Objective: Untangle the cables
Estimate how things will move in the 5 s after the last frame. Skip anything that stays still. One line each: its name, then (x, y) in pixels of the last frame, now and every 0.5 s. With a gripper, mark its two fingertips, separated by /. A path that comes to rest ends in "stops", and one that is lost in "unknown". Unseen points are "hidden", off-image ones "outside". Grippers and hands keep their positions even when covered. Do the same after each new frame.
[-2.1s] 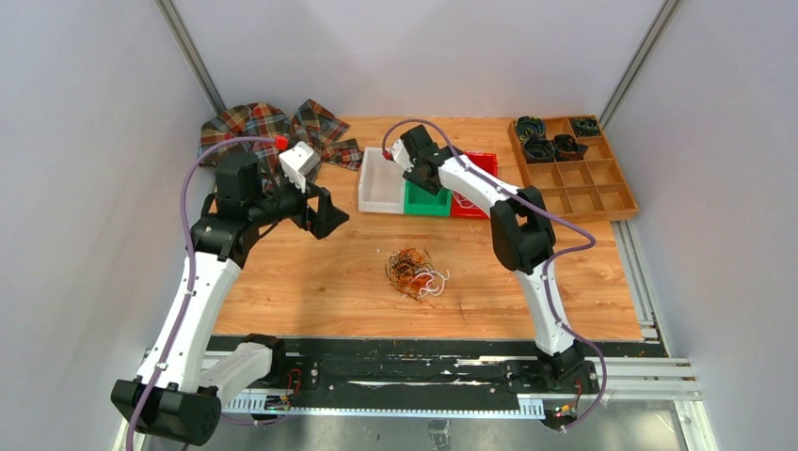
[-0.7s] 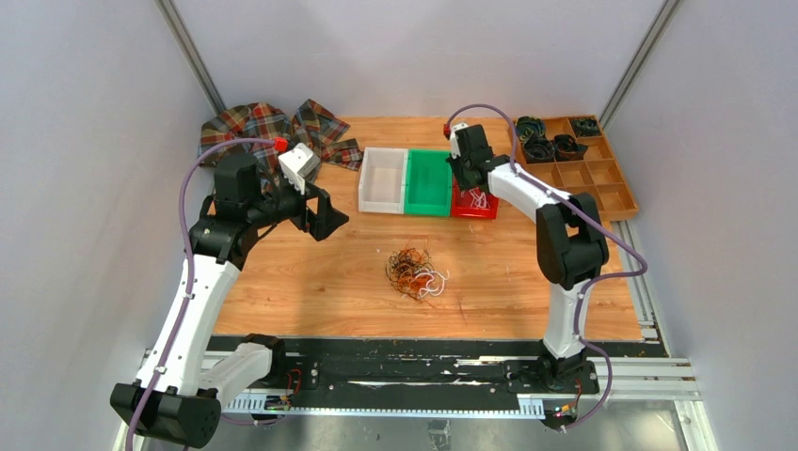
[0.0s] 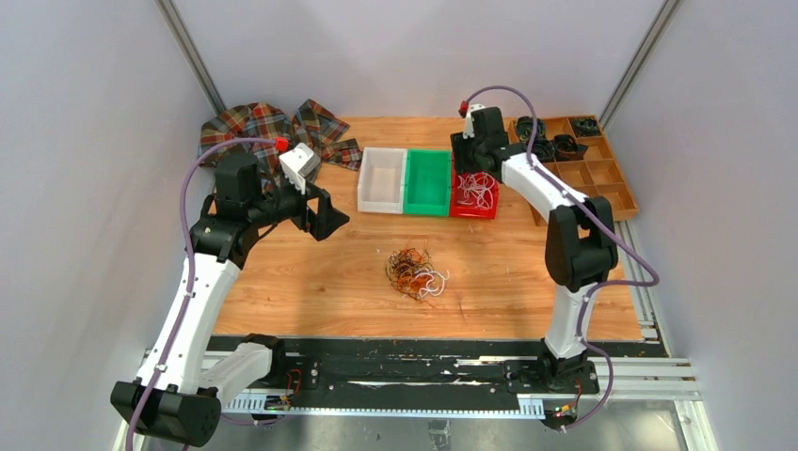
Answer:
white cable: (430, 282) (430, 282) (430, 282) (430, 282) (430, 281) (428, 274) (402, 270) (382, 268) (376, 254) (373, 250) (371, 247)
orange cable: (411, 274) (411, 274) (411, 274) (411, 274) (411, 274) (410, 275) (394, 276) (382, 277) stops
black cable: (407, 269) (407, 269) (407, 269) (407, 269) (407, 269) (405, 266) (386, 268) (372, 270) (372, 270) (371, 265) (370, 259)
robot's left gripper: (325, 193)/(350, 216) (324, 193)/(349, 216) (321, 194)/(347, 217) (317, 197)/(344, 218) (317, 199)/(344, 222) (333, 206)/(354, 231) (354, 217)/(369, 246) (362, 215)/(372, 230) (365, 219)/(365, 219) (362, 211)/(362, 211) (357, 203)/(357, 204)
robot's right gripper: (456, 167)/(472, 163) (470, 188)/(476, 188) (449, 190)/(476, 186) (443, 272)/(461, 269) (446, 270)/(447, 270) (420, 228)/(421, 228) (383, 187)/(384, 187) (363, 183)/(364, 182) (374, 191)/(382, 185) (368, 238)/(380, 221) (343, 228)/(351, 218)

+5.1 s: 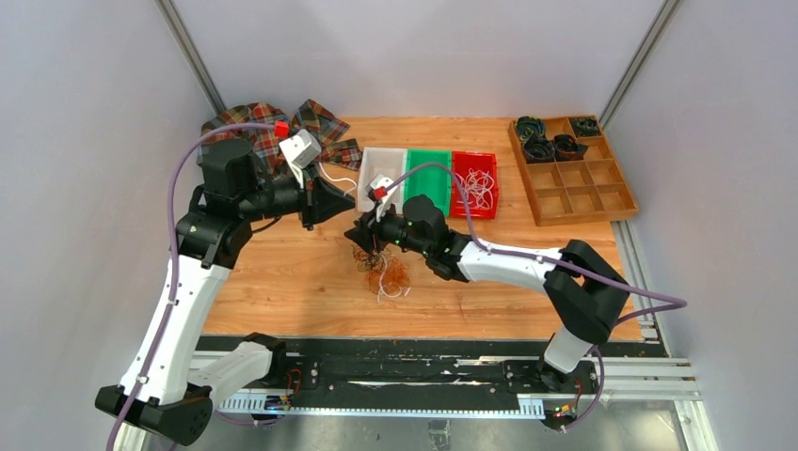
white cable: (370, 247) (354, 237) (353, 240) (353, 240) (353, 239) (353, 238) (360, 233) (354, 262) stops
orange cable: (388, 275) (364, 274) (369, 285) (372, 287) (372, 287) (372, 286) (378, 268) (368, 263) (362, 269) (359, 272) (357, 274)
black cable: (370, 258) (353, 254) (359, 270) (360, 270) (361, 268) (362, 266) (368, 254) stops
robot's left gripper: (355, 202)/(356, 202) (349, 193)/(349, 193) (344, 185)/(345, 185) (345, 186)/(345, 186) (344, 185)/(344, 185) (344, 185)/(344, 185) (345, 204)/(346, 206) (352, 227)/(360, 244) (358, 234)/(363, 250) (362, 242)/(362, 243) (363, 243)/(363, 243)
robot's right gripper: (345, 232)/(353, 223) (372, 266)/(381, 258) (386, 274)/(399, 263) (358, 254)/(371, 234) (361, 270)/(372, 249) (358, 263)/(365, 249) (363, 236)/(364, 235) (359, 222)/(360, 221) (351, 230)/(352, 229) (345, 230)/(347, 226) (372, 243)/(387, 221)

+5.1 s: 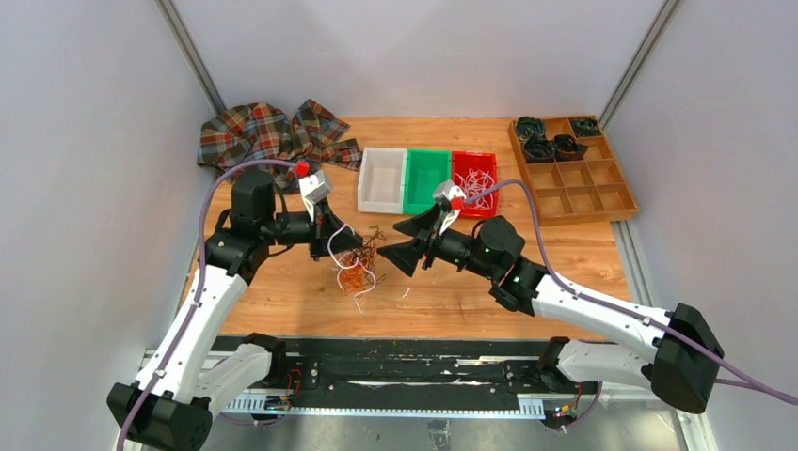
white cable: (353, 264) (351, 259) (353, 255) (358, 247) (322, 224) (324, 225) (330, 233) (351, 223) (386, 201) (423, 179) (459, 158)
orange cable: (357, 274) (355, 271) (354, 273) (369, 283) (378, 287) stops
black cable: (365, 249) (364, 251) (366, 257) (388, 277) (399, 281) (404, 282) stops
robot's left gripper: (363, 242)/(363, 242) (364, 236)/(364, 236) (363, 228)/(363, 228) (355, 206)/(355, 206) (332, 162)/(332, 162) (338, 177)/(338, 177) (341, 182)/(341, 183) (342, 186)/(342, 186) (329, 197)/(351, 217) (329, 201)/(351, 223) (330, 204)/(351, 225)
robot's right gripper: (378, 248)/(392, 226) (345, 246)/(357, 221) (342, 249)/(353, 232) (375, 280)/(388, 267) (393, 288)/(407, 274) (367, 236)/(384, 208) (341, 242)/(350, 208) (333, 231)/(333, 229) (418, 174)/(419, 174) (477, 156)/(478, 156) (477, 160)/(478, 159)

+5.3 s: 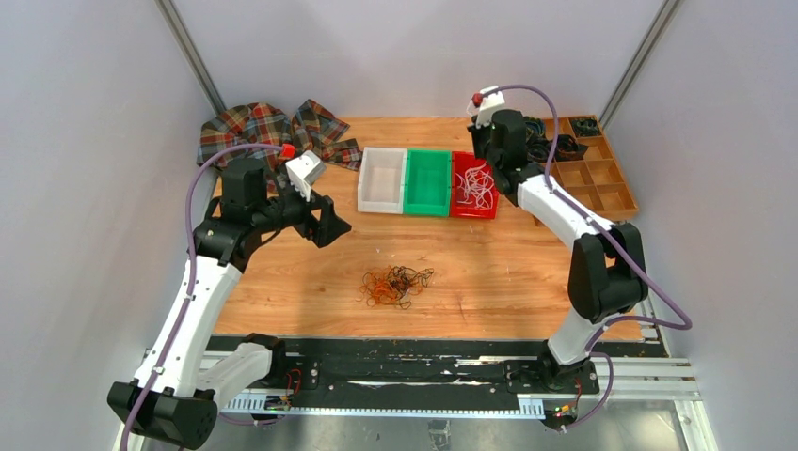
white cable: (478, 147) (475, 148) (471, 163) (468, 178) stops
black cable: (407, 283) (407, 283) (407, 283) (407, 283) (407, 283) (407, 283) (407, 283) (407, 283) (405, 284) (399, 281) (385, 272)
robot's left gripper: (330, 204)/(351, 225) (330, 203)/(352, 224) (330, 203)/(352, 225) (331, 203)/(352, 225) (331, 203)/(352, 225) (331, 203)/(353, 226) (330, 209)/(352, 233) (329, 216)/(351, 240) (330, 218)/(351, 242) (329, 217)/(350, 243) (337, 228)/(355, 254)
robot's right gripper: (478, 134)/(479, 134) (476, 160)/(478, 160) (467, 186)/(478, 182) (463, 171)/(475, 167) (468, 190)/(469, 190) (468, 162)/(485, 159) (396, 265)/(409, 252) (395, 277)/(397, 275) (397, 265)/(407, 259) (401, 269)/(402, 269) (385, 255)/(386, 255)

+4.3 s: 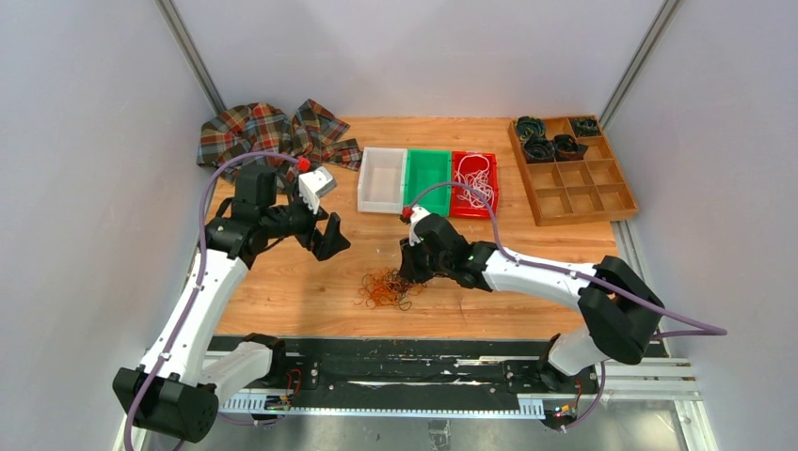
orange cable: (382, 289) (384, 287) (369, 294) (367, 295) (364, 291) (363, 284) (355, 286) (352, 284) (352, 286) (352, 287) (360, 291)
black cable: (403, 285) (393, 274) (375, 270) (369, 270) (369, 260) (383, 256) (353, 253) (360, 252) (359, 255) (359, 257) (366, 263)
robot's left gripper: (329, 217)/(351, 243) (331, 218)/(352, 244) (349, 242)/(362, 268) (358, 258)/(360, 264) (356, 256)/(356, 256) (351, 248)/(351, 249) (336, 229)/(337, 229) (349, 236)/(349, 236) (354, 242)/(354, 242) (355, 245)/(355, 245) (353, 244)/(356, 252)
robot's right gripper: (401, 272)/(404, 271) (394, 258)/(395, 258) (375, 252)/(376, 252) (368, 255)/(368, 255) (390, 242)/(390, 242) (437, 243)/(438, 243) (475, 240)/(477, 239) (401, 250)/(416, 236) (357, 246)/(370, 228) (358, 237)/(370, 221) (362, 227)/(363, 226)

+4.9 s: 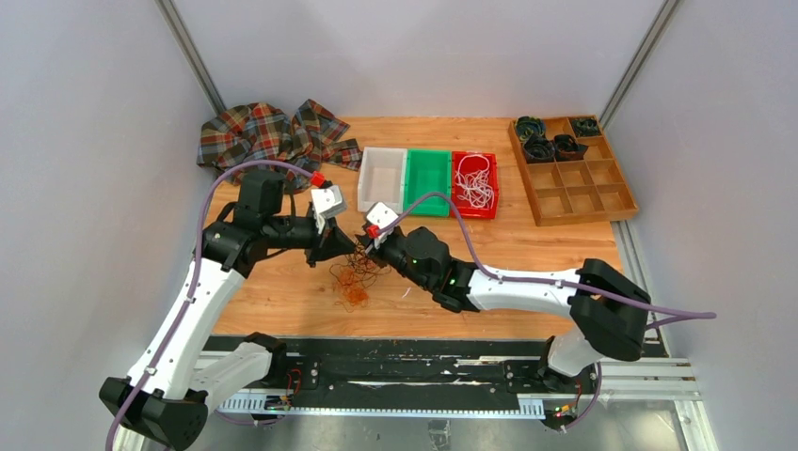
orange cable: (354, 290) (378, 294) (373, 296) (370, 297) (370, 297) (370, 295) (369, 294) (368, 293) (371, 294) (376, 294) (384, 289)
black cable: (360, 263) (383, 262) (378, 265) (375, 265) (374, 265) (372, 265) (370, 265) (370, 262) (377, 259) (391, 255) (391, 243)
robot's left gripper: (356, 248)/(356, 249) (346, 225)/(360, 253) (359, 239)/(367, 265) (358, 233)/(365, 244) (359, 233)/(361, 236) (353, 227)/(361, 238) (353, 228)/(353, 229) (359, 235)/(359, 235) (360, 235)/(360, 235) (354, 221)/(354, 222) (331, 184)/(331, 184)
robot's right gripper: (356, 232)/(362, 226) (372, 229)/(373, 228) (369, 223)/(370, 222) (369, 231)/(370, 230) (370, 244)/(371, 243) (359, 246)/(360, 245) (354, 250)/(355, 249) (358, 233)/(370, 226) (372, 234)/(383, 229) (403, 260)/(416, 254) (419, 273)/(435, 266)

